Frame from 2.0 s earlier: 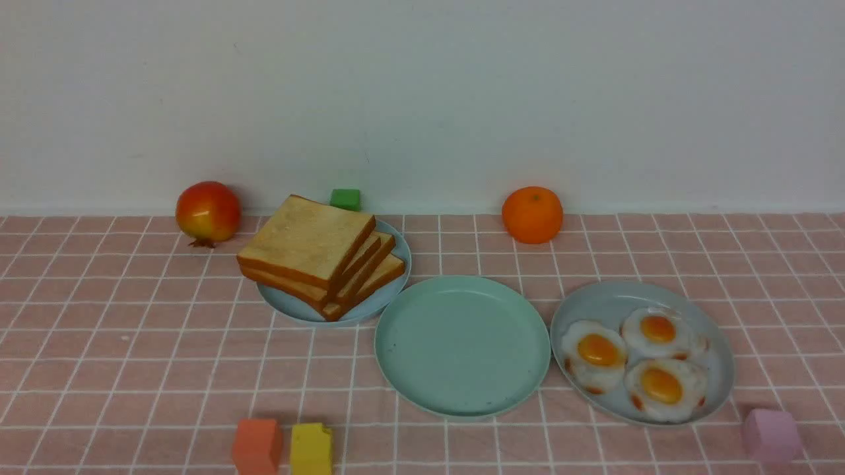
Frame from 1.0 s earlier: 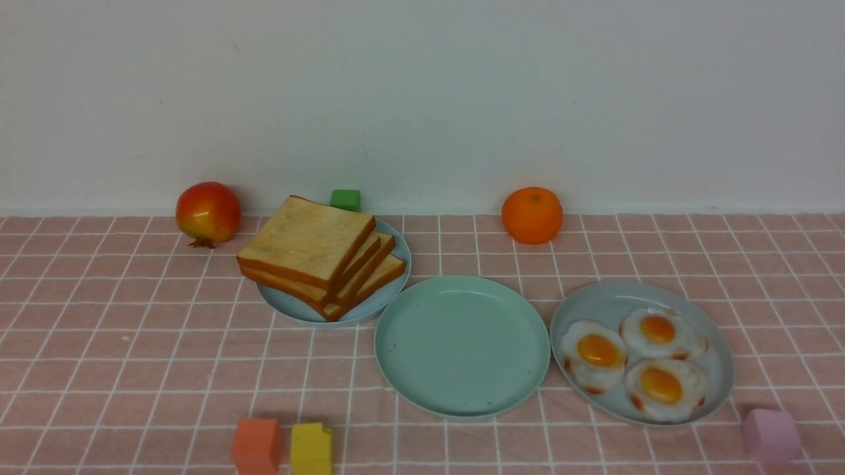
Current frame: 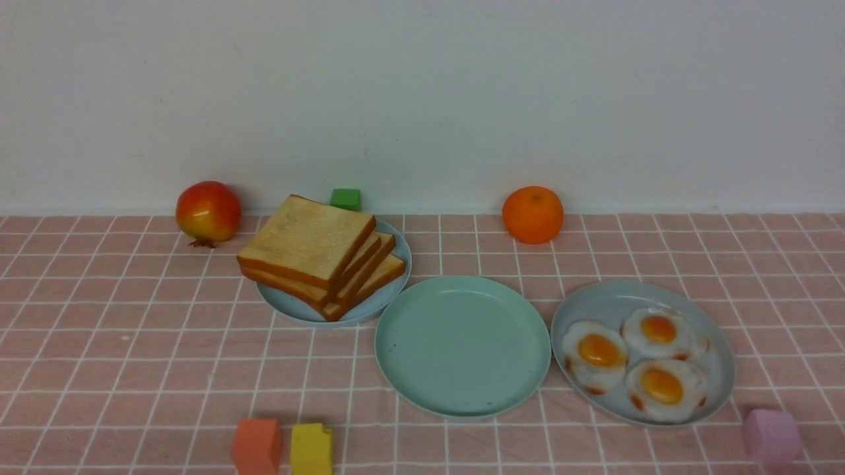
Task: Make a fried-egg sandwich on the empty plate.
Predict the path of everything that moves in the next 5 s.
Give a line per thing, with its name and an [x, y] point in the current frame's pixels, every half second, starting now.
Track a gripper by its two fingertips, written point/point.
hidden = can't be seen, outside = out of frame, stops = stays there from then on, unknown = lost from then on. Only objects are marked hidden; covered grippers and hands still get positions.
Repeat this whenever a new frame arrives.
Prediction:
toast slice: [306, 241] [306, 241] [306, 241] [306, 241] [306, 241] [306, 241] [306, 241] [307, 241] [308, 241] [309, 240] [312, 217]
robot's left gripper: outside outside outside outside [114, 272]/[141, 255] [222, 233]/[245, 228] [228, 227]/[249, 222] [248, 233]/[268, 227] [258, 248]/[272, 243] [263, 245]/[268, 244] [256, 209]/[261, 207]
robot's right gripper: outside outside outside outside [755, 356]/[783, 354] [743, 410]/[770, 408] [743, 412]/[770, 410] [736, 407]/[763, 406] stops

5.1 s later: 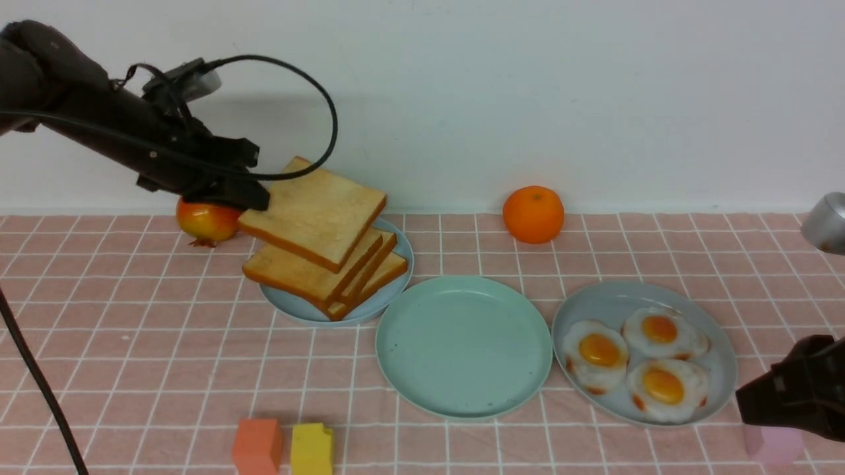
toast slice: [313, 212] [434, 293] [459, 327] [461, 348] stops
fried egg: [665, 389] [665, 389] [665, 389] [665, 389] [665, 389] [665, 389] [665, 389] [666, 390] [672, 392] [687, 392] [685, 391]
robot's left gripper: [265, 204]/[270, 203] [404, 262]/[409, 262] [409, 309]/[414, 309] [378, 299]/[418, 298] [345, 219]/[395, 219] [363, 186]/[404, 193] [330, 186]/[364, 193] [298, 260]/[330, 271] [303, 258]/[335, 268] [311, 258]/[343, 267] [312, 258]/[344, 267]
robot's right gripper: [739, 408]/[766, 406] [791, 390]/[823, 392] [794, 395]/[828, 398] [739, 342]/[787, 341] [671, 298]/[730, 307] [655, 311]/[707, 329] [644, 364]/[698, 369] [626, 382]/[676, 367] [629, 418]/[678, 403] [648, 410]/[651, 409] [657, 399]/[657, 399]

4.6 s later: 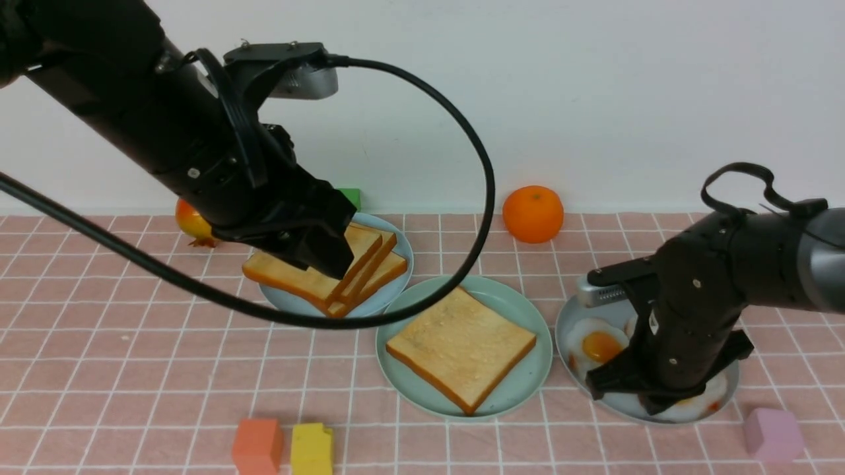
fried egg: [687, 392] [684, 391] [682, 389] [683, 391] [684, 391] [685, 391] [684, 390] [675, 383] [669, 363] [618, 337] [504, 315]
robot's left gripper: [312, 258]/[344, 267] [313, 258]/[345, 267] [319, 259]/[351, 267] [322, 259]/[354, 266] [321, 261]/[353, 269] [320, 262]/[353, 270] [320, 262]/[353, 270] [320, 263]/[353, 270] [321, 263]/[352, 270] [322, 260]/[354, 266] [284, 260]/[318, 263]
robot's right gripper: [650, 409]/[650, 409] [656, 391]/[656, 391] [654, 381]/[684, 374] [646, 401]/[686, 379] [640, 419]/[668, 398] [647, 413]/[660, 403] [645, 408]/[655, 400] [644, 394]/[653, 388] [645, 374]/[654, 368] [648, 330]/[656, 324] [475, 302]/[482, 295]

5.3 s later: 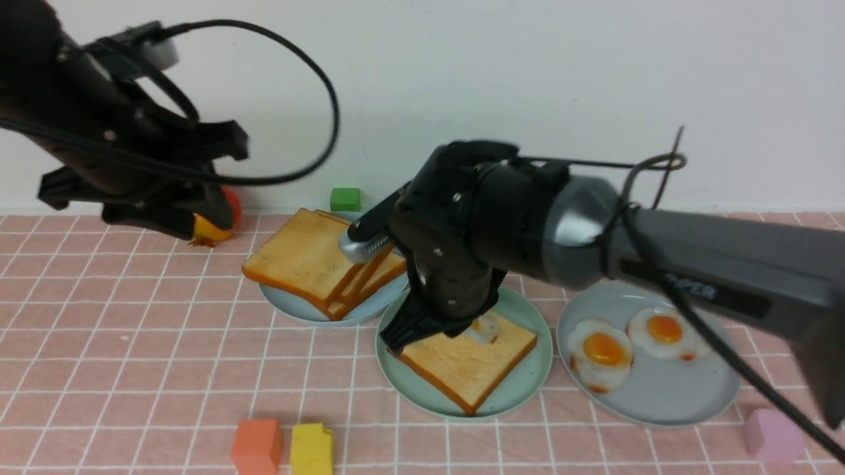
toast slice: [312, 259] [312, 259] [312, 259] [312, 259] [312, 258] [312, 256] [303, 250] [359, 270] [440, 299] [477, 310] [477, 316]
robot's left gripper: [193, 227]/[230, 218] [189, 222]/[225, 212] [191, 221]/[227, 211] [193, 241]/[226, 228] [235, 271]/[264, 257] [250, 282]/[275, 267] [249, 276]/[256, 271] [302, 204]/[308, 199] [412, 297]/[421, 295] [416, 310]/[425, 307] [404, 320]/[435, 307]
robot's right gripper: [452, 324]/[459, 317] [444, 349]/[451, 342] [418, 346]/[462, 316] [501, 271]/[548, 258] [521, 301]/[554, 288] [516, 303]/[549, 291] [517, 305]/[549, 293] [598, 263]/[637, 251] [707, 295]/[750, 281] [704, 287]/[747, 273] [703, 284]/[746, 270]

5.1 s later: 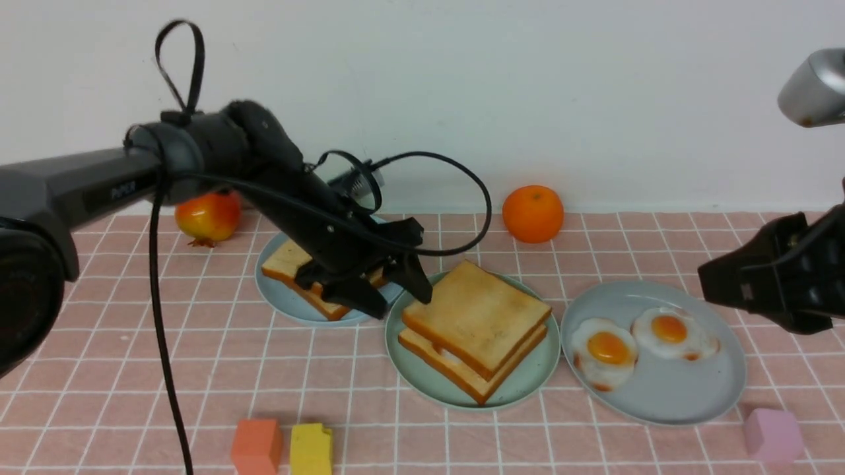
robot's left gripper: [390, 314]/[432, 300] [362, 199]/[404, 189] [289, 178]/[290, 178] outside outside outside outside stops
robot's right gripper: [703, 284]/[746, 270] [730, 256]/[736, 255] outside outside outside outside outside outside outside outside outside

